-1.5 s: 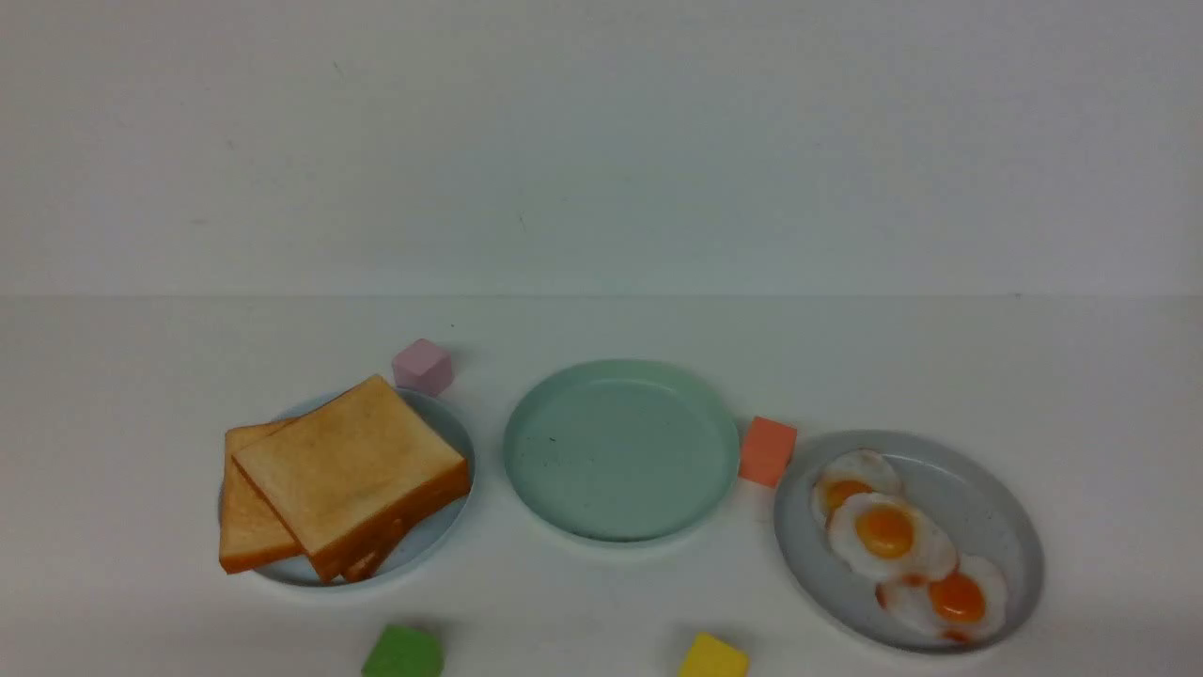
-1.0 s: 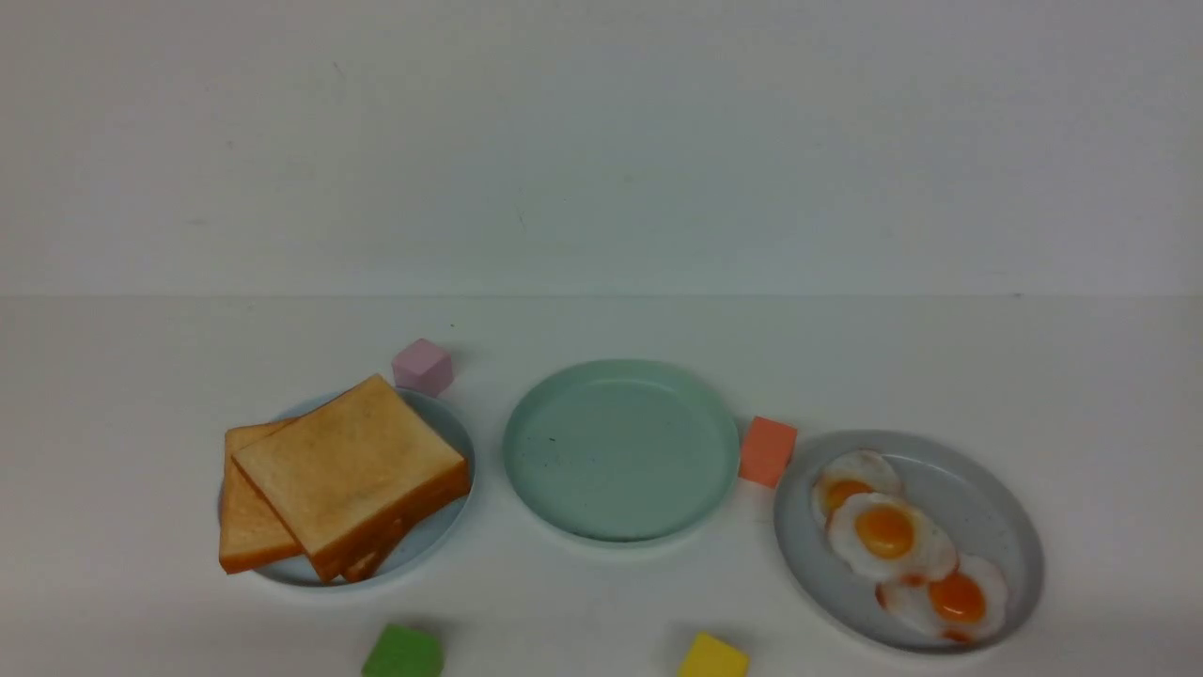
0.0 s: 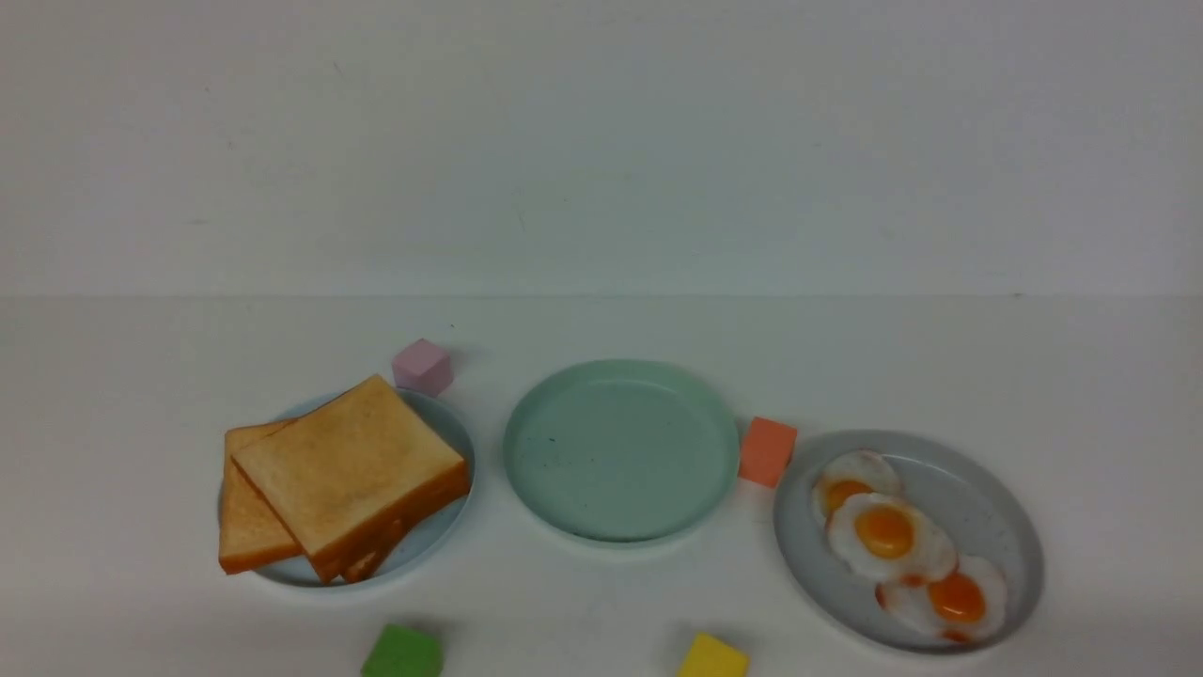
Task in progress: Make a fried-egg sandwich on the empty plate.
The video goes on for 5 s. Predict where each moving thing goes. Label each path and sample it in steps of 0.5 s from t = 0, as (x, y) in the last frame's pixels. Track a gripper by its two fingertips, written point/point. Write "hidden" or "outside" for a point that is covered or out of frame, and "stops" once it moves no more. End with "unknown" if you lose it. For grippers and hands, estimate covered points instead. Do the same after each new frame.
toast slice: (352, 474) (352, 474) (352, 474) (352, 474) (352, 474) (352, 474) (426, 443) (519, 405) (613, 367) (633, 440) (617, 451)
robot's left gripper: outside outside outside outside/(44, 377) (181, 580)/(222, 551) (276, 530)/(317, 497) (293, 515)/(315, 498) (293, 441)/(301, 435) (540, 391)/(548, 389) (577, 451)/(583, 450) (523, 440)/(577, 433)

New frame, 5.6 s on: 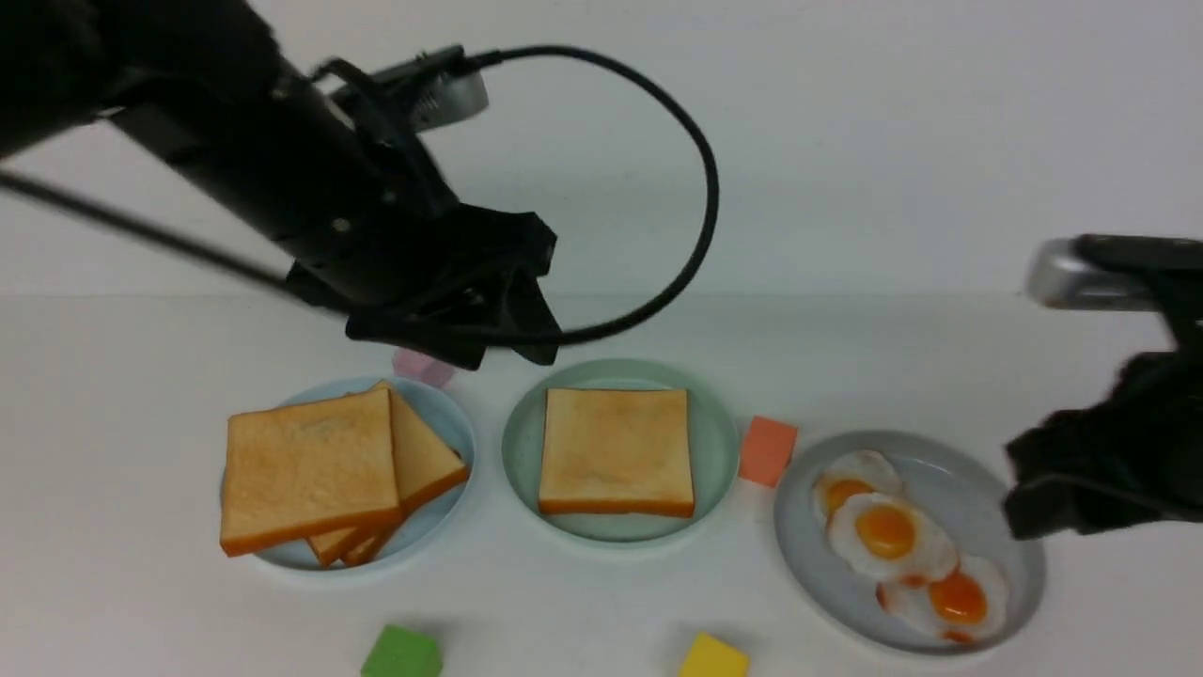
gray plate: (908, 542) (908, 542) (908, 542) (896, 545) (897, 553) (923, 544) (930, 546) (928, 555) (921, 559) (912, 560) (903, 563)
fried egg: (891, 538) (891, 538) (891, 538) (877, 544) (877, 551) (894, 529) (905, 536) (906, 550) (896, 554) (883, 555) (875, 559)
fried egg: (857, 495) (857, 495) (857, 495) (847, 496) (849, 502) (877, 501) (886, 498) (884, 502) (876, 506) (867, 506) (860, 509)
fried egg: (944, 596) (944, 596) (944, 596) (929, 602) (926, 614) (948, 605) (954, 609) (952, 618) (944, 621) (936, 622) (927, 624)
robot's left gripper: (486, 352)/(552, 348) (459, 482)/(459, 482) (472, 489)/(472, 489) (472, 501)/(472, 501) (472, 501)/(473, 501) (466, 512)/(469, 513) (463, 514)/(468, 515) (458, 515)/(465, 516) stops
robot's right gripper: (1015, 519)/(1073, 514) (957, 493)/(998, 478) (927, 508)/(958, 499) (883, 527)/(912, 523) (896, 536)/(907, 536) (933, 499)/(938, 499) (928, 493)/(931, 493) (938, 530)/(944, 531) (928, 543)/(955, 549) (908, 538)/(933, 546) (897, 551)/(911, 557)

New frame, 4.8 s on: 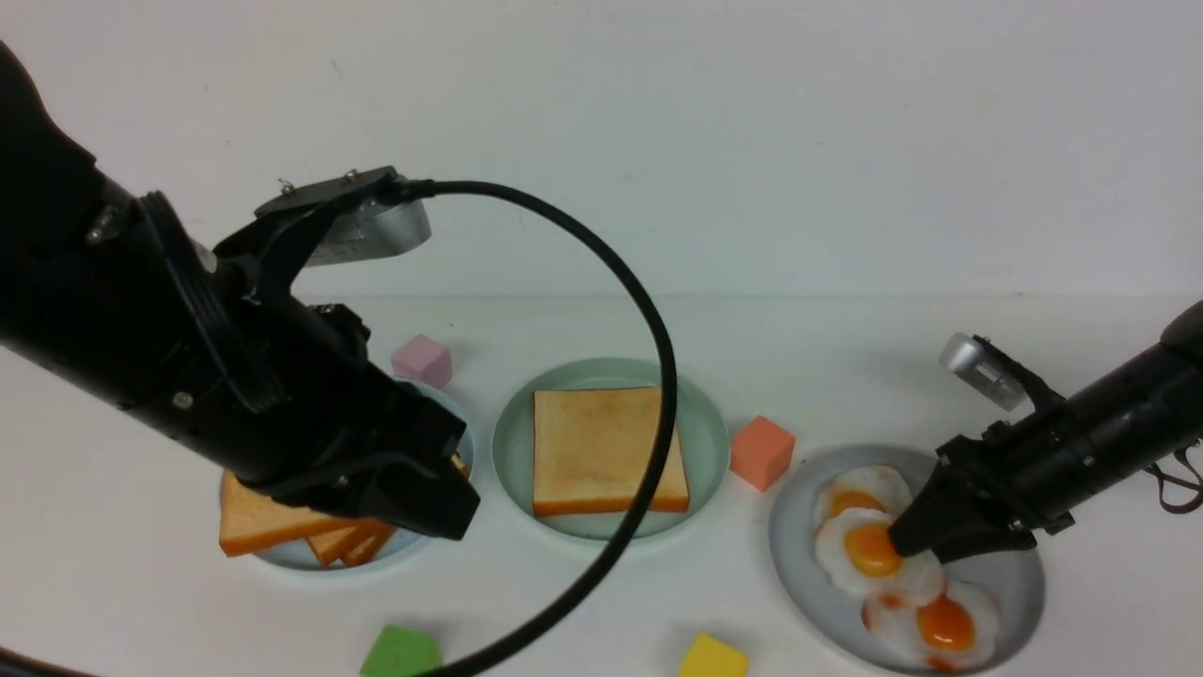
toast slice: (310, 472) (310, 472) (310, 472) (310, 472) (310, 472) (310, 472) (310, 472) (322, 462) (340, 444) (354, 425) (376, 407)
toast slice: (363, 474) (363, 474) (363, 474) (363, 474) (363, 474) (363, 474) (363, 474) (373, 464) (384, 452) stops
toast slice: (346, 487) (346, 487) (346, 487) (346, 487) (346, 487) (346, 487) (346, 487) (355, 476) (365, 464) stops
light blue plate: (348, 474) (348, 474) (348, 474) (348, 474) (348, 474) (348, 474) (348, 474) (359, 464) (370, 455) stops
fried egg: (878, 557) (870, 562) (818, 463) (592, 384) (601, 404) (611, 424) stops
robot's left gripper: (453, 514)/(466, 516) (447, 513)/(462, 516) (422, 512)/(440, 515) (325, 566)/(345, 572) (321, 576)/(343, 582) (335, 514)/(363, 507) (158, 524)/(207, 493) (229, 523)/(262, 502) (261, 488)/(263, 487) (263, 480)/(263, 480) (308, 408)/(308, 408)
robot's right gripper: (894, 546)/(917, 556) (895, 553)/(905, 557) (847, 448)/(852, 451) (619, 367)/(626, 368) (634, 415)/(651, 413) (689, 230)/(736, 220) (777, 270)/(822, 237) (783, 502)/(819, 440) stops

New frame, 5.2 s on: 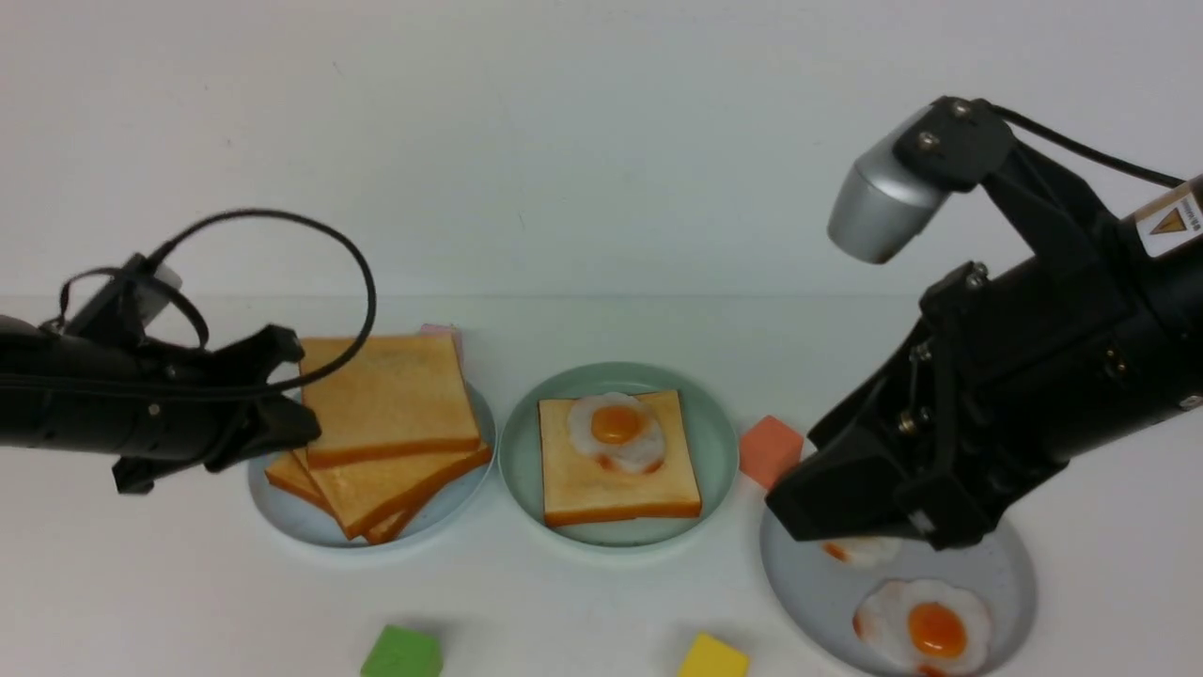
toast slice: (387, 401) (391, 435) (393, 436) (395, 435) (436, 429) (509, 418) (582, 407) (617, 419) (614, 428) stops
robot's left gripper: (313, 427)/(313, 427) (310, 472)/(321, 463) (296, 483)/(332, 455) (326, 482)/(336, 474) (321, 430)/(328, 425) (499, 420)/(507, 417) (549, 431)/(557, 427) (547, 457)/(555, 453) (531, 468)/(571, 448) (334, 446)/(412, 434) (368, 451)/(368, 451)
robot's right gripper: (785, 511)/(821, 448) (784, 510)/(822, 449) (784, 510)/(822, 449) (783, 509)/(820, 448) (795, 546)/(828, 483) (862, 467)/(911, 435) (1015, 475)/(1016, 475) (1017, 484)/(1017, 484) (1021, 481)/(1022, 481) (1016, 380)/(1019, 379) (1193, 309)/(1197, 308)

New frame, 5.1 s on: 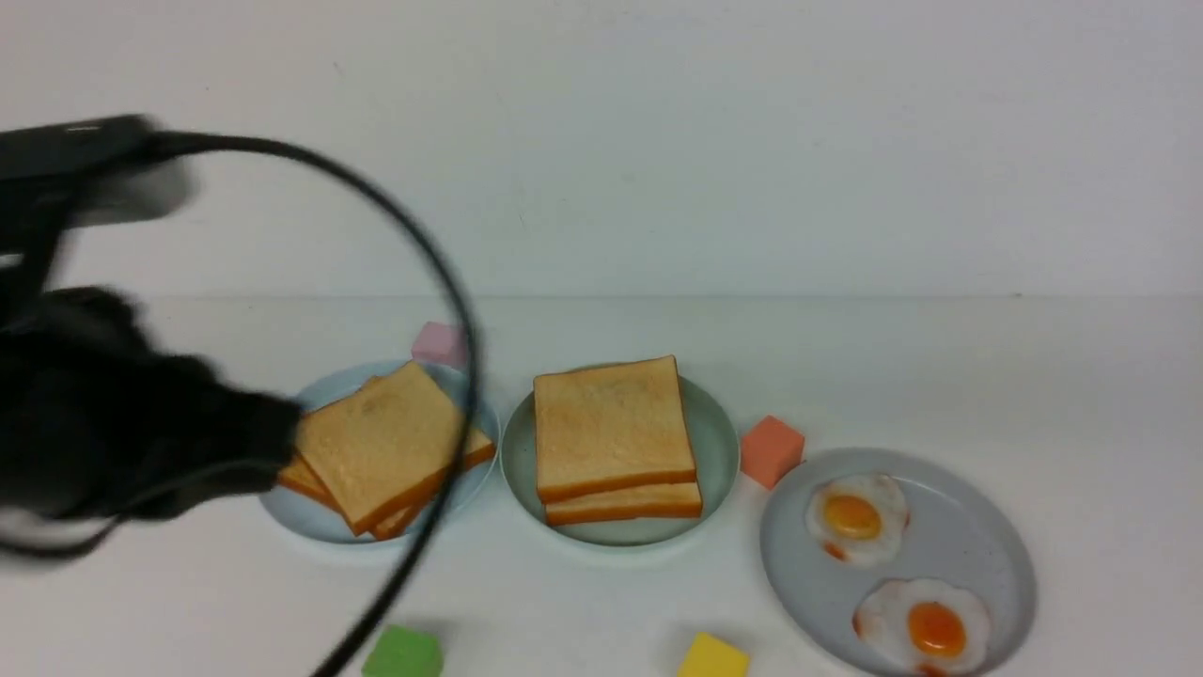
robot's left gripper: (277, 459)/(277, 459) outside outside (99, 596)/(99, 596) outside outside stops

